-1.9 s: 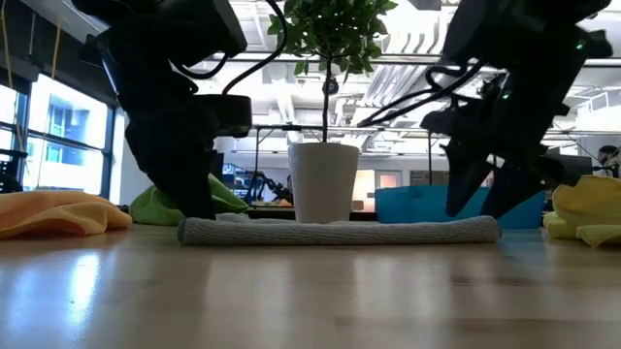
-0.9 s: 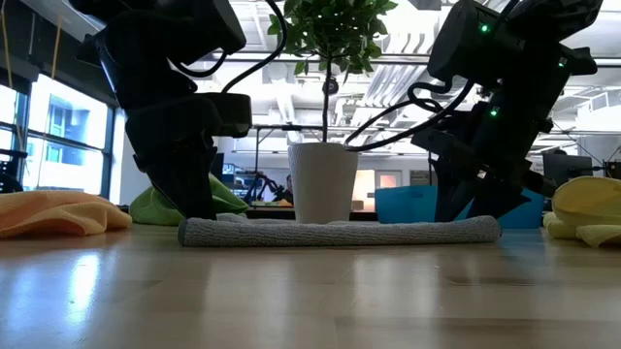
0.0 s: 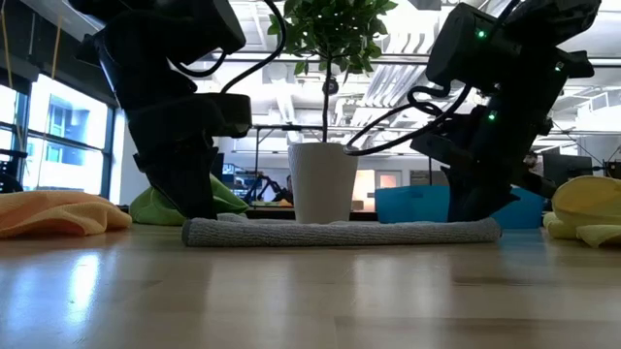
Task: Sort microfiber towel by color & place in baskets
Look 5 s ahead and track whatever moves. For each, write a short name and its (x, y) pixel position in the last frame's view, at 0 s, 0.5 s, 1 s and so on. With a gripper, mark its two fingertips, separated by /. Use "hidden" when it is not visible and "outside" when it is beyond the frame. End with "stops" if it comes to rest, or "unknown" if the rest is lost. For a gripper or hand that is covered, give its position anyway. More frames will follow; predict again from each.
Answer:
grey towel: (342, 232) (356, 233) (374, 226) (374, 216) (362, 213) (341, 211) (332, 213) (330, 221) (331, 227) stops
robot's left gripper: (204, 237)/(206, 237) (209, 207)/(214, 202) (204, 189)/(210, 179) (191, 160)/(197, 144) (202, 57)/(206, 34) (194, 40)/(197, 17) (190, 47)/(192, 24) (187, 46)/(190, 22) (183, 49)/(186, 26) (183, 51)/(185, 29) (188, 53)/(191, 32)
robot's right gripper: (452, 235)/(453, 235) (471, 236)/(471, 236) (486, 187)/(486, 187) (408, 149)/(408, 149) (362, 167)/(362, 167) (314, 165)/(314, 165) (292, 173)/(292, 174) (281, 132)/(298, 152) (317, 150)/(308, 158) (318, 228)/(306, 223) (317, 271)/(312, 262)

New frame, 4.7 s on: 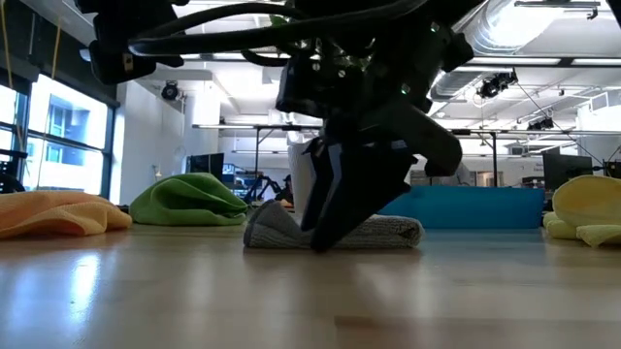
grey towel: (331, 229) (336, 228) (342, 228) (382, 174) (459, 124) (484, 126) (492, 163) (464, 192) (452, 202) hidden hidden
robot's left gripper: (184, 51)/(185, 29) (188, 53)/(191, 32) (186, 56)/(189, 35) (184, 59)/(186, 38) (196, 66)/(200, 48) (219, 82)/(226, 68) stops
robot's right gripper: (320, 255)/(310, 247) (312, 272)/(312, 269) (318, 238)/(318, 238) (359, 127)/(359, 127) (434, 89)/(434, 89) (468, 99)/(468, 99) (471, 135)/(471, 135) (442, 176)/(442, 176) (414, 187)/(415, 186) (420, 169)/(428, 166) (451, 122)/(459, 122)

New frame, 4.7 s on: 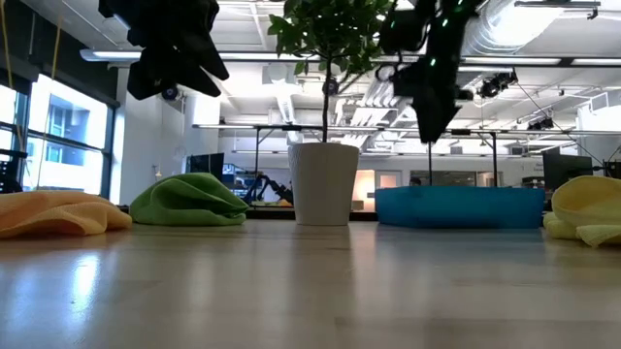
yellow towel: (592, 212) (592, 212) (592, 212) (592, 213) (592, 214) (553, 198) (514, 182) (458, 165) (388, 150) (344, 137) (349, 141)
robot's left gripper: (221, 85)/(228, 71) (222, 85)/(228, 72) (220, 84)/(226, 70) (221, 85)/(227, 71) (221, 85)/(227, 71) (221, 85)/(227, 71) (245, 51)/(247, 35) outside outside outside outside
robot's right gripper: (425, 143)/(433, 142) (494, 113)/(501, 112) (560, 134)/(572, 133) (608, 201)/outside outside (605, 216)/(605, 216) (528, 114)/(528, 114) (441, 21)/(441, 21) outside outside outside

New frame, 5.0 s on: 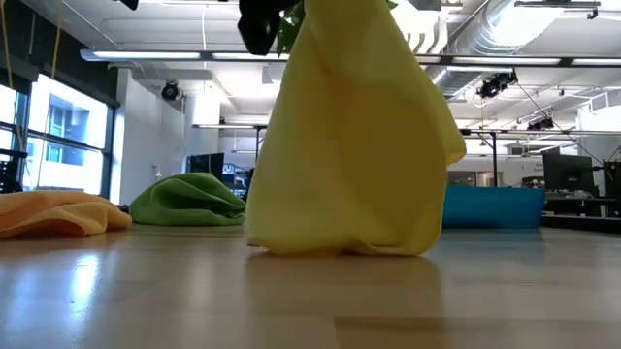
yellow towel: (349, 141) (347, 150) (343, 158) (337, 160) (332, 161) (327, 157) (323, 153) (321, 151) (320, 150) (319, 149) (314, 151)
robot's left gripper: outside (337, 1)/outside (329, 17)/outside (328, 3)/outside (326, 11)/outside (325, 43)/(335, 20) (328, 18)/outside (327, 28)/(337, 9) (321, 61)/(327, 41) (324, 56)/(325, 50) (324, 43)/(324, 43)
robot's right gripper: outside outside (340, 27)/(340, 27) (353, 51)/(353, 51) (334, 38)/(334, 38) (324, 25)/(324, 25) (329, 30)/(329, 30) stops

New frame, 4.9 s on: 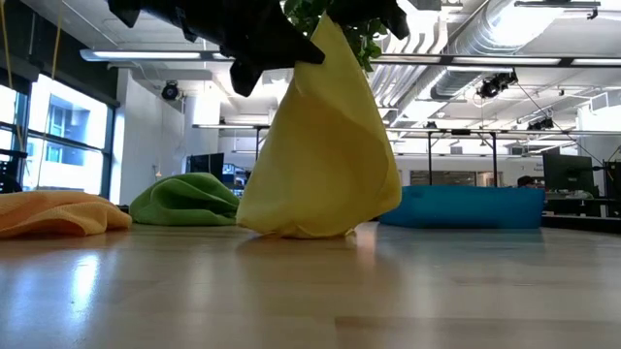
yellow towel: (319, 149) (293, 158) (259, 183) (249, 187) (243, 185) (235, 183) (228, 182) (221, 182) (215, 181) stops
robot's left gripper: (325, 51)/(325, 50) (262, 38)/(262, 38) (180, 107)/(180, 107) (174, 96)/(174, 96) (158, 89)/(158, 89) (159, 92)/(159, 92) (141, 85)/(141, 85) (116, 76)/(116, 76) (116, 76)/(116, 76) (125, 80)/(125, 80) (120, 88)/(120, 87)
robot's right gripper: (325, 27)/(325, 27) (373, 63)/(371, 70) (363, 102)/(353, 109) (367, 157)/(355, 159) (383, 209)/(364, 210) (389, 220)/(368, 220) (471, 227)/(452, 231) (360, 211)/(348, 210) (370, 200)/(356, 208) (367, 207)/(354, 212) (433, 198)/(415, 210)

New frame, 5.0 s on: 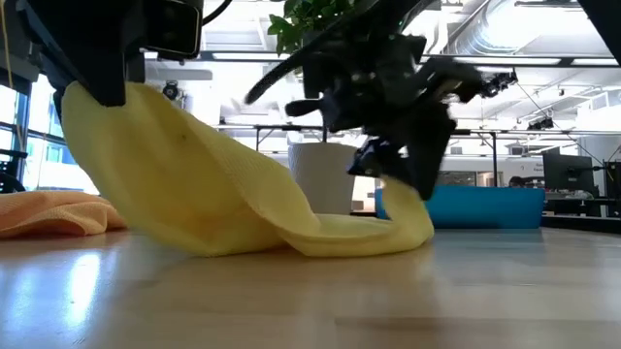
yellow towel: (215, 186) (219, 190) (223, 194) (252, 171) (280, 149) (309, 126) (306, 112) (308, 120) (315, 132) (326, 166) (335, 170)
robot's left gripper: (120, 88)/(120, 87) (117, 107)/(117, 107) (121, 109)/(121, 109) (120, 108)/(120, 108) (147, 91)/(147, 91) (209, 18)/(209, 18) outside (220, 15)/(220, 15) (203, 35)/(203, 35) (149, 113)/(149, 113) (87, 126)/(87, 126)
robot's right gripper: (433, 198)/(415, 210) (474, 199)/(445, 210) (465, 213)/(437, 214) (481, 238)/(477, 237) (426, 135)/(426, 135) (410, 81)/(410, 81) (414, 55)/(414, 55) (403, 34)/(403, 34) (437, 78)/(437, 78) (516, 128)/(516, 128) (597, 102)/(597, 102)

